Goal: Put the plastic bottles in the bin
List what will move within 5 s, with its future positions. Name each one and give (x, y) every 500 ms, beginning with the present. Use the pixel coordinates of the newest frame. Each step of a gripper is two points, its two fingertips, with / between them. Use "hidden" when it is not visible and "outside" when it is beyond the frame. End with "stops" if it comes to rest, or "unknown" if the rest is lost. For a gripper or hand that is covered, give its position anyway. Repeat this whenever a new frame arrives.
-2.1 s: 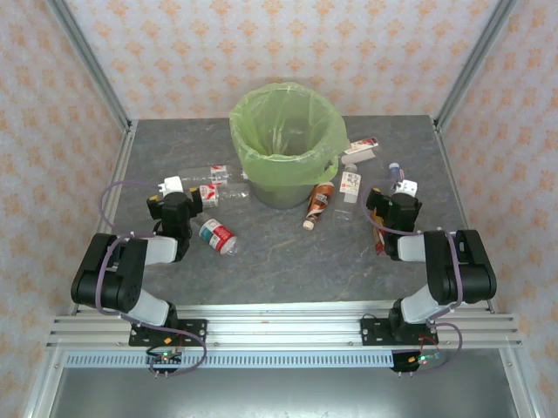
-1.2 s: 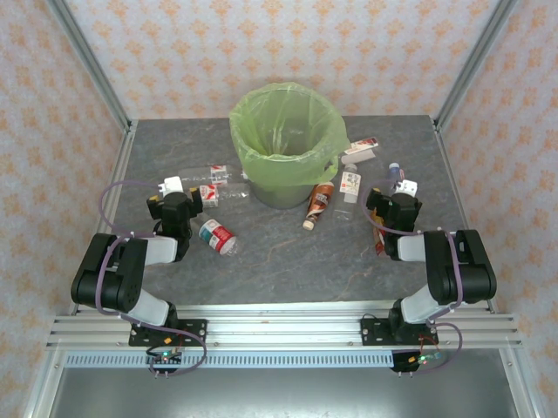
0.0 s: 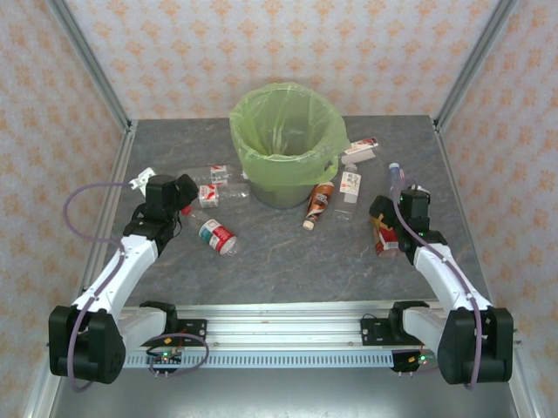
amber tea bottle with white cap: (384, 228) (383, 228) (381, 225) (368, 200) (338, 146) (308, 91) (290, 108) (280, 122) (277, 140) (275, 157) (275, 157)
clear blue-tinted bottle: (398, 188) (399, 188) (404, 187) (410, 186) hidden hidden hidden (408, 187) stops
robot's left gripper: (158, 201)/(184, 182) (167, 200)/(192, 180) (171, 202)/(195, 182) (172, 196)/(195, 175) (169, 198)/(191, 175) (169, 201)/(190, 177) (169, 206)/(191, 183) (168, 209)/(190, 186) (168, 213)/(190, 190) (168, 221)/(190, 198) (178, 237)/(201, 215)
robot's right gripper: (380, 203)/(407, 218) (372, 221)/(397, 237) (376, 231)/(391, 241) (368, 208)/(382, 217) (365, 134)/(380, 138) (298, 107)/(314, 104) (275, 124)/(291, 119) (275, 139)/(294, 133) (272, 136)/(295, 128) (275, 126)/(305, 116) (307, 128)/(342, 120)

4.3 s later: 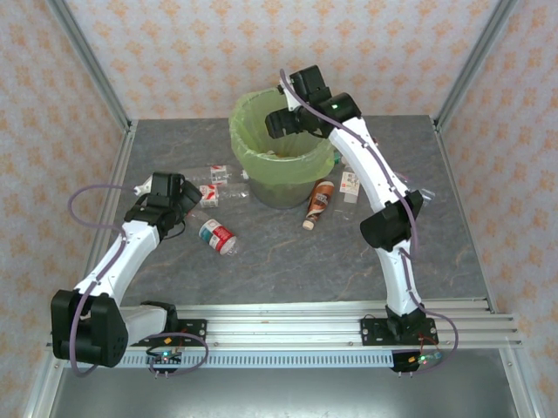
red-capped water bottle: (214, 233) (213, 233) (212, 233) (211, 233) (208, 233) (206, 229) (202, 205) (197, 169) (212, 129) (240, 116) (266, 119)
robot's left gripper: (168, 216)/(190, 193) (175, 232)/(198, 210) (193, 240)/(218, 220) (202, 244)/(224, 224) (203, 245)/(220, 229) (203, 241)/(216, 232) (201, 222)/(214, 213) (189, 179)/(204, 169) (209, 137)/(222, 129) (247, 99)/(260, 94) (282, 97)/(297, 100)
robot's right gripper: (272, 127)/(299, 117) (293, 129)/(326, 118) (318, 140)/(353, 138) (337, 138)/(372, 140) (338, 140)/(372, 144) (339, 139)/(372, 144) (339, 141)/(372, 146) (339, 148)/(373, 150) (332, 162)/(366, 156) (334, 166)/(368, 160) (339, 169)/(373, 163)

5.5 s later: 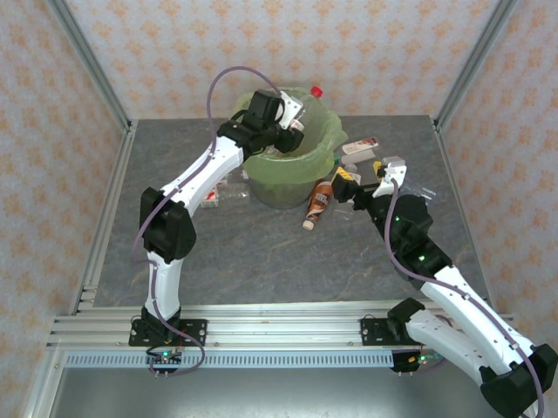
red-capped water bottle: (293, 123) (291, 136) (290, 146) stops
robot's left gripper: (284, 126)/(298, 135) (276, 132)/(296, 145) (272, 123)/(299, 138) (270, 111)/(299, 122) (231, 113)/(265, 113) (199, 135)/(230, 123) (186, 146)/(217, 131) (175, 149)/(207, 133) (178, 152)/(209, 136) stops
robot's right gripper: (341, 168)/(374, 164) (342, 170)/(376, 166) (345, 170)/(379, 168) (347, 170)/(381, 172) (353, 177)/(377, 191) (312, 212)/(335, 223) (306, 214)/(325, 224) (301, 213)/(319, 221) (307, 217)/(320, 222) (316, 220)/(321, 223) (318, 219)/(324, 222)

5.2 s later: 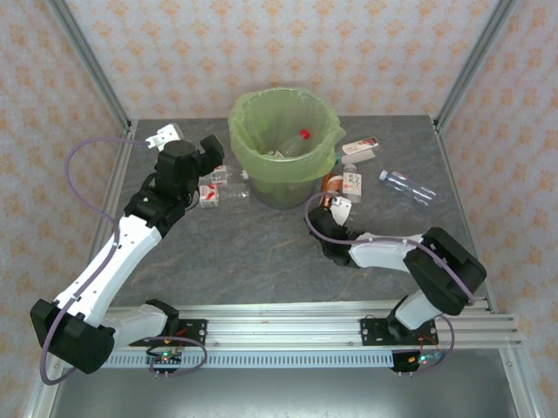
brown coffee bottle: (328, 198) (332, 171) (337, 145) (342, 118) (320, 105) (308, 105) (296, 113) (288, 141) hidden hidden hidden
robot's left gripper: (178, 156)/(209, 140) (175, 162)/(205, 144) (172, 166)/(201, 148) (172, 167)/(202, 149) (171, 169)/(202, 152) (169, 172)/(200, 155) (154, 176)/(185, 156) (150, 179)/(180, 159) (152, 182)/(181, 161) (163, 191)/(188, 168) (157, 211)/(171, 183)
robot's right gripper: (321, 216)/(328, 218) (334, 194)/(341, 196) (351, 178)/(359, 179) (339, 143)/(347, 142) (323, 131)/(330, 128) (314, 124)/(320, 121) (308, 128)/(317, 122) (305, 131)/(320, 121) (313, 135)/(332, 124) (326, 156)/(359, 146) (343, 140)/(376, 144)

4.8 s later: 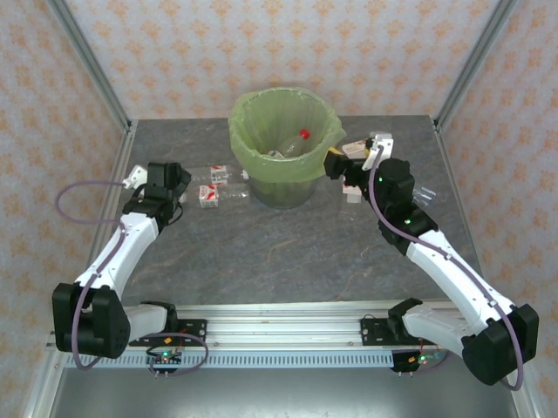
clear white-capped bottle with red and white label: (215, 195) (215, 195) (215, 195) (215, 196) (215, 197) (215, 198) (215, 200) (204, 188) (190, 173) (177, 157) (190, 113)
robot's left gripper: (158, 202)/(176, 175) (161, 211)/(168, 184) (179, 211)/(182, 188) (181, 209)/(183, 191) (183, 212)/(184, 195) (183, 212)/(184, 198) (179, 209)/(181, 201) (174, 209)/(177, 200) (157, 192)/(160, 183) (129, 167)/(133, 158) (117, 118)/(121, 108)
robot's right gripper: (333, 149)/(365, 149) (354, 146)/(386, 154) (357, 152)/(390, 159) (358, 154)/(391, 161) (359, 154)/(391, 162) (360, 154)/(392, 162) (360, 154)/(392, 162) (355, 156)/(387, 164) (355, 154)/(387, 162) (341, 158)/(372, 161) (335, 164)/(365, 163)

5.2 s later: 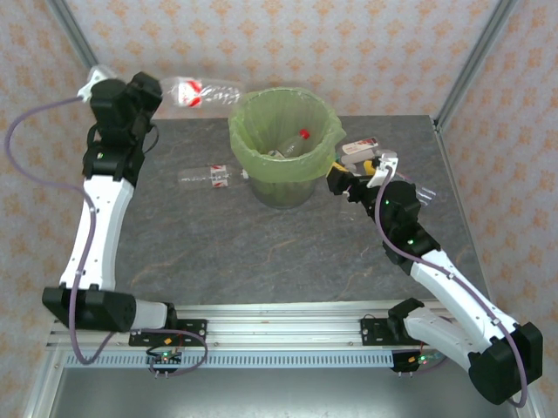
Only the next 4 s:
clear white-capped bottle with red and white label: (198, 92) (256, 102) (262, 116) (268, 131) (274, 145) stops
robot's left gripper: (141, 88)/(147, 79) (209, 74)/(219, 68) (245, 95)/(256, 90) (247, 99)/(274, 87) (232, 105)/(259, 95) (169, 163)/(198, 144) (160, 188)/(184, 164) (166, 191)/(188, 166) (167, 189)/(188, 164)
robot's right gripper: (335, 164)/(365, 163) (339, 169)/(369, 168) (342, 168)/(371, 169) (349, 166)/(378, 170) (359, 169)/(387, 183) (348, 187)/(376, 199) (339, 188)/(367, 197) (338, 197)/(365, 203) (341, 196)/(365, 200)

